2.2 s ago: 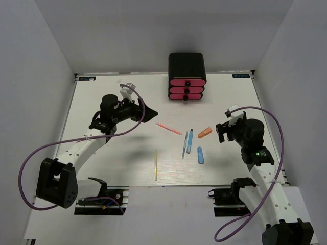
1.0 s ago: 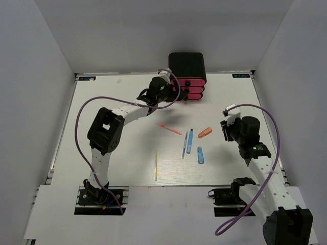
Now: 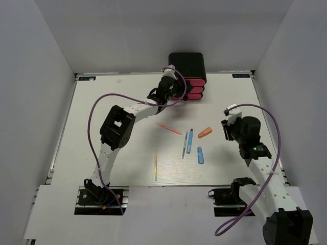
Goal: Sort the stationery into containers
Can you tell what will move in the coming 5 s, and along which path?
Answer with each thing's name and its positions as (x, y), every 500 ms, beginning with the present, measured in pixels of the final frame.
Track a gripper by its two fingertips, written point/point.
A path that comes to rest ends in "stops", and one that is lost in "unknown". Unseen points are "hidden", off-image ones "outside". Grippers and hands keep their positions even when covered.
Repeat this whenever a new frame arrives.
short orange highlighter: (205, 133) (205, 133) (205, 133) (205, 133) (205, 133) (205, 133) (205, 133) (205, 133) (205, 133) (201, 117) (194, 81)
robot's left gripper: (185, 89)/(192, 87) (185, 84)/(191, 82) (185, 85)/(190, 83) (185, 95)/(191, 94) (177, 102)/(188, 99) (170, 103)/(170, 103) (129, 127)/(144, 133) (125, 127)/(141, 133) stops
robot's right gripper: (224, 127)/(229, 125) (224, 127)/(229, 125) (224, 127)/(230, 125) (222, 128)/(232, 124) (219, 131)/(229, 126) (210, 146)/(214, 136) (209, 144)/(208, 131) (207, 136)/(206, 124) (208, 135)/(205, 126) (208, 128)/(207, 124) (197, 83)/(198, 79)

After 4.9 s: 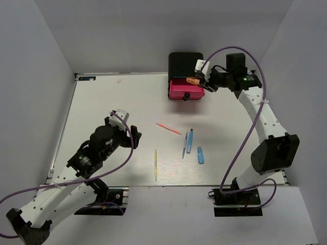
short orange highlighter: (195, 82) (189, 81) (189, 85) (189, 89) stops
short blue highlighter: (200, 155) (200, 155) (200, 155) (200, 155) (200, 155) (200, 155) (197, 141) (192, 102) (187, 83) (184, 83) (183, 87)
robot's left gripper: (125, 127)/(141, 133) (125, 127)/(141, 133) (147, 129)/(158, 135) (194, 141)/(199, 142) (199, 153)/(209, 154) (197, 154)/(203, 154) (195, 150)/(199, 151) (188, 93)/(192, 92) (184, 81)/(188, 80) (182, 79)/(185, 79) (179, 78)/(188, 76)
robot's right gripper: (198, 85)/(199, 81) (192, 83)/(194, 79) (194, 84)/(200, 72) (220, 109)/(225, 107) (232, 117)/(244, 118) (234, 118)/(247, 119) (234, 118)/(246, 119) (232, 119)/(242, 119) (231, 120)/(242, 120) (231, 120)/(242, 120) (229, 120)/(239, 120)

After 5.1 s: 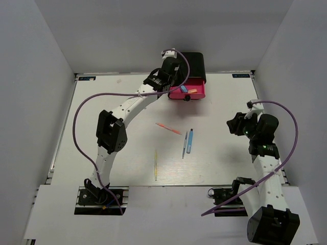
pink top drawer: (188, 88) (188, 88) (188, 88) (188, 88) (188, 87) (188, 85) (188, 83) stops
short orange highlighter: (191, 91) (191, 91) (191, 91) (191, 90) (191, 87) (191, 84) hidden hidden hidden hidden hidden
short blue highlighter: (183, 88) (183, 88) (183, 87) (183, 87) (183, 83) (183, 80) hidden hidden hidden hidden hidden
robot's left gripper: (180, 79)/(184, 78) (142, 125)/(154, 126) (132, 153)/(142, 152) (132, 156)/(142, 154) (132, 156)/(142, 153) (132, 156)/(142, 153) (132, 156)/(142, 154) (132, 157)/(142, 154) (132, 156)/(142, 154) (133, 155)/(143, 152) (134, 155)/(144, 152)
robot's right gripper: (227, 121)/(234, 121) (201, 112)/(207, 109) (186, 101)/(191, 103) (185, 101)/(190, 104) (185, 95)/(188, 97) (186, 91)/(188, 92) (186, 87)/(188, 88) (185, 85)/(189, 87) (186, 91)/(191, 92) (186, 92)/(191, 94) (186, 89)/(188, 91)

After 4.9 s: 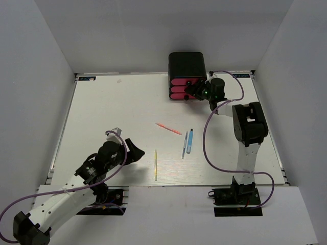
pink middle drawer: (186, 90) (187, 91) (190, 95) stops
thin yellow pen: (156, 165) (156, 165) (156, 165) (156, 164) (159, 162) (164, 155) (191, 102) (187, 88) (187, 89) (187, 90) (187, 92)
robot's left gripper: (134, 155)/(144, 152) (135, 154)/(145, 151) (140, 152)/(151, 149) (145, 155)/(156, 153) (158, 157)/(161, 157) (164, 149)/(164, 149) (187, 92)/(187, 92) (182, 83)/(182, 83) (180, 81)/(180, 80) (179, 84)/(184, 80) (177, 89)/(177, 89)
robot's right gripper: (185, 90)/(189, 92) (187, 94)/(190, 96) (187, 102)/(195, 107) (192, 111)/(202, 112) (204, 112)/(215, 111) (215, 110)/(215, 110) (221, 110)/(221, 110) (222, 110)/(222, 110) (225, 110)/(225, 110) stops

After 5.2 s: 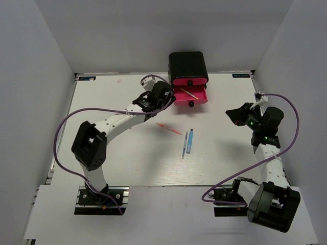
thin orange pen: (169, 129) (167, 144) (175, 163) (185, 169) (185, 169) (185, 169) (185, 155) (184, 131) (183, 107) (187, 92) (188, 87)
robot's left gripper: (168, 101)/(174, 97) (163, 127)/(169, 122) (163, 127)/(165, 125) (163, 134)/(172, 134) (175, 160)/(186, 163) (179, 164)/(191, 166) (177, 165)/(185, 166) (176, 163)/(176, 163) (177, 108)/(178, 108) (186, 87)/(186, 87) (185, 83)/(186, 82)

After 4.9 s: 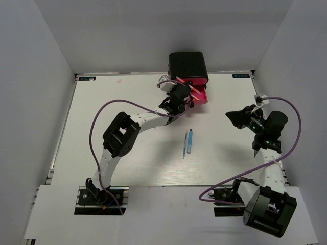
thin orange pen: (189, 85) (188, 94) (188, 98) (188, 100) (188, 101) (188, 101) (188, 101) (188, 101) hidden hidden (188, 101)
thin blue pen: (185, 145) (185, 145) (185, 145) (185, 145) (185, 145) (185, 145) (184, 145) (180, 147) (178, 130) (180, 105) (184, 100)
robot's left gripper: (185, 83)/(186, 83) (182, 85)/(186, 82) (181, 90)/(189, 87) (145, 134)/(160, 135) (133, 153)/(148, 153) stops
robot's right gripper: (227, 112)/(228, 112) (228, 112)/(230, 112) (221, 116)/(223, 115) (196, 125)/(199, 123) (183, 135)/(188, 133) (182, 140)/(188, 138) (180, 140)/(185, 137) (176, 140)/(177, 139) (164, 144)/(164, 143) (175, 99)/(176, 98) (178, 89)/(178, 88)

